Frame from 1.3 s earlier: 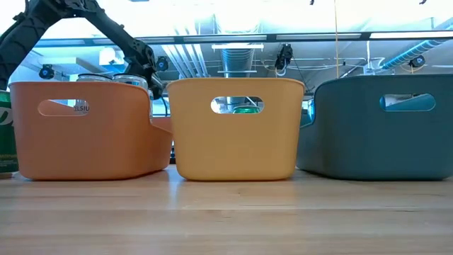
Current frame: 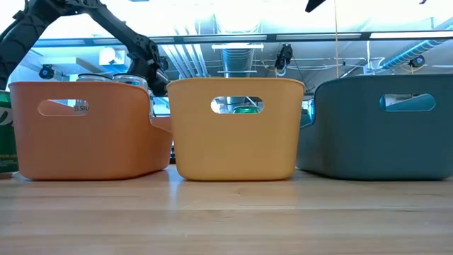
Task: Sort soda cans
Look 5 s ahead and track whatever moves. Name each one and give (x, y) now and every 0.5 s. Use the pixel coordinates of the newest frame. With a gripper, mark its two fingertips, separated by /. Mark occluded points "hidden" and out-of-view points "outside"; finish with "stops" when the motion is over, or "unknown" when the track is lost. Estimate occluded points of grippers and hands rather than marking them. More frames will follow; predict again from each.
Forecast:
left gripper: (147, 127)/(163, 127) (147, 133)/(163, 133) (147, 138)/(163, 138) (147, 143)/(163, 143) (147, 143)/(163, 143) (146, 141)/(161, 141) (146, 143)/(162, 143) (148, 143)/(164, 143) (152, 142)/(166, 142) (152, 141)/(165, 141) (150, 139)/(162, 139)
right gripper: (306, 11)/(309, 12) (307, 11)/(311, 12) (309, 11)/(313, 13) (311, 11)/(314, 13) (311, 11)/(314, 13) (309, 17)/(313, 19) stops

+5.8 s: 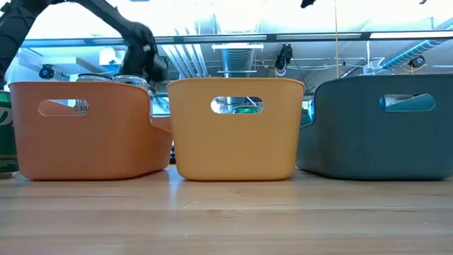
green soda can: hidden (161, 69) (190, 59) (219, 48) (223, 52) (228, 84) (217, 104) (207, 123) (206, 125) (208, 132) (210, 134)
yellow plastic bin: (236, 128) (236, 128) (236, 128) (236, 128) (236, 128) (236, 128) (236, 128) (236, 128) (225, 128) stops
left gripper: (140, 112)/(153, 113) (143, 62)/(162, 61) (168, 51)/(185, 50) (194, 40)/(209, 38) (197, 44)/(210, 42) (218, 71)/(210, 72) (208, 94)/(207, 97) (199, 115)/(204, 118) (188, 120)/(191, 124) (194, 122)/(186, 127) (200, 109)/(195, 111)

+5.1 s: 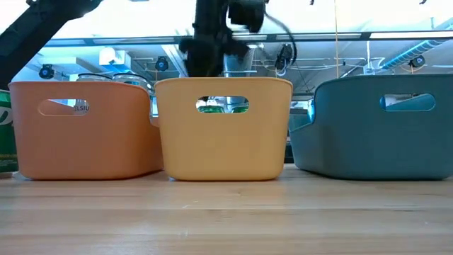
yellow plastic bin: (223, 128) (223, 128) (223, 128) (223, 128) (223, 128) (225, 128) (237, 127) stops
left gripper: (202, 106)/(197, 106) (198, 37)/(195, 34) (136, 28)/(136, 27) (60, 35)/(63, 37) (16, 41)/(22, 45) (20, 46)/(26, 49) (21, 47)/(27, 50) (27, 49)/(33, 51) (30, 52)/(36, 53) stops
right gripper: outside outside outside outside (251, 101)/(259, 104) (250, 121)/(258, 124) (255, 127)/(265, 130) (238, 73)/(256, 83) (240, 98)/(259, 106) (246, 128)/(264, 131) (252, 132)/(267, 135)

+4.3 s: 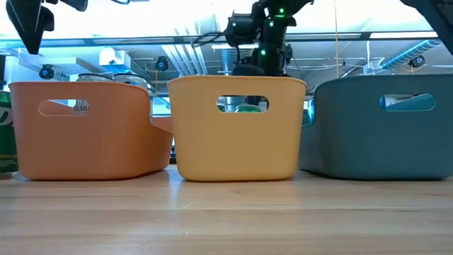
left gripper: (30, 53)/(37, 55) (31, 53)/(37, 55) (31, 53)/(37, 55) (31, 53)/(38, 55) (7, 44)/(8, 45) (0, 39)/(0, 40) (0, 38)/(0, 39) (0, 38)/(0, 39) (0, 39)/(0, 40) (17, 52)/(24, 54) (20, 80)/(26, 84)
right gripper: (244, 126)/(263, 130) (250, 130)/(266, 133) (255, 134)/(268, 137) (261, 137)/(272, 140) (264, 78)/(270, 75) (269, 81)/(286, 70) (266, 104)/(283, 99) (255, 111)/(261, 113) (248, 109)/(251, 113) (251, 64)/(253, 69) (277, 28)/(281, 30)

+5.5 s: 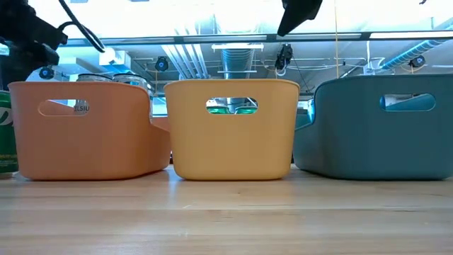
green soda can: (6, 133) (5, 133) (5, 133) (3, 130) (1, 128) hidden hidden hidden hidden (214, 126) (214, 132)
left gripper: (0, 108)/(10, 110) (0, 120)/(14, 121) (0, 126)/(16, 127) (0, 123)/(8, 124) (0, 120)/(1, 122) outside outside outside outside (203, 118)/(221, 123) (205, 123)/(222, 128)
right gripper: (277, 34)/(282, 36) (277, 35)/(282, 37) (276, 34)/(280, 36) (275, 33)/(280, 35) (276, 34)/(280, 36) (278, 29)/(282, 32) (283, 25)/(288, 27) (292, 25)/(297, 28) (302, 26)/(306, 28) (308, 26)/(311, 28) (316, 28)/(320, 30)

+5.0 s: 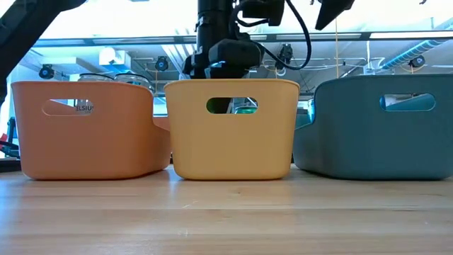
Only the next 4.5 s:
left gripper: (205, 123)/(222, 128) (200, 122)/(226, 126) (206, 62)/(226, 51) outside outside (254, 20)/(280, 4) (256, 21)/(282, 5) (256, 21)/(282, 6) (255, 22)/(281, 6) (252, 24)/(278, 8)
right gripper: (316, 28)/(320, 30) (348, 35)/(352, 38) (389, 25)/(394, 27) (418, 70)/(427, 72) (443, 108)/(452, 111) (447, 119)/(452, 122) (438, 119)/(452, 122) (433, 127)/(451, 130) (433, 138)/(452, 140) (437, 142)/(452, 144)

